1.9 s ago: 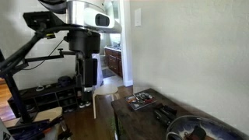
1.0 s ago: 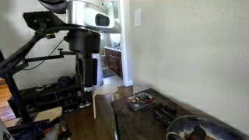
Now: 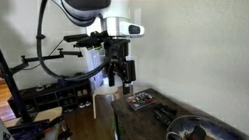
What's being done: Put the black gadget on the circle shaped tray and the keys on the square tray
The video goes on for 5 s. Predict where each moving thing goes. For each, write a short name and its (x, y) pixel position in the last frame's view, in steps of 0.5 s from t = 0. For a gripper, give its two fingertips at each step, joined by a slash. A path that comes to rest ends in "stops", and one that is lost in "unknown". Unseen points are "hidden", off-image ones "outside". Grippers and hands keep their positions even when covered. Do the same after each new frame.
gripper: (126, 94)/(113, 86) (137, 90)/(122, 85) (138, 90)/(123, 85) (144, 89)/(129, 84) (153, 88)/(137, 84) (157, 88)/(142, 84) (157, 90)/(142, 86) (163, 94)/(149, 89) (167, 97)/(153, 92) (169, 101)/(156, 95) (169, 102)/(156, 96)

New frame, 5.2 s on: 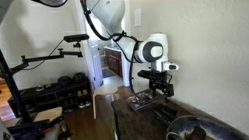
small black gadget: (159, 107) (159, 107) (159, 107) (159, 107) (159, 107) (159, 107) (159, 107) (159, 106) (160, 103) (161, 98) (169, 96)
gripper: (167, 102)/(155, 97) (166, 105)/(154, 99) (166, 109)/(154, 103) (166, 108)/(154, 103) (163, 107)/(156, 104) (164, 109)/(153, 105) (162, 109)/(156, 106) (162, 109)/(157, 107) (163, 105)/(158, 103) (163, 99)/(158, 97) (173, 97)/(167, 95)

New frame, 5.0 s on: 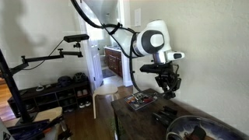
small black gadget: (169, 96) (174, 104) (179, 113) (181, 123) (183, 130) (184, 131) stops
gripper: (173, 97)/(167, 95) (186, 106)/(179, 103) (189, 118)/(181, 114) (188, 127)/(180, 122) (192, 133)/(182, 128) (199, 130)/(181, 120) (194, 115)/(177, 107) (183, 101)/(168, 96) (170, 95)/(157, 91) (165, 91)/(152, 88) (162, 91)/(149, 88)

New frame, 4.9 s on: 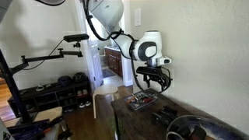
gripper: (162, 91)/(150, 88) (161, 92)/(149, 88) (162, 93)/(150, 90) (162, 96)/(150, 92) (159, 97)/(153, 95) (155, 96)/(155, 95) (155, 96)/(155, 95) (156, 95)/(155, 95) (159, 89)/(158, 89) (160, 90)/(153, 88) (162, 93)/(150, 90)

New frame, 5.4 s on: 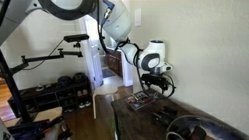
gripper: (162, 93)/(150, 90) (162, 95)/(150, 91) (162, 95)/(150, 91) (161, 95)/(150, 91) (162, 95)/(151, 90) (159, 94)/(149, 90) (158, 95)/(148, 90) (157, 96)/(147, 91) (157, 96)/(147, 91) (157, 97)/(147, 92) (158, 98)/(148, 93)

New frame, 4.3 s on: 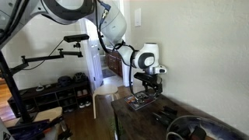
gripper: (157, 97)/(147, 92) (158, 98)/(148, 93) (159, 98)/(149, 93) (158, 99)/(151, 95) (157, 99)/(152, 96) (157, 98)/(152, 96) (159, 96)/(153, 93) (160, 96)/(153, 93) (162, 96)/(151, 92) (161, 97)/(151, 93) (158, 98)/(153, 95)

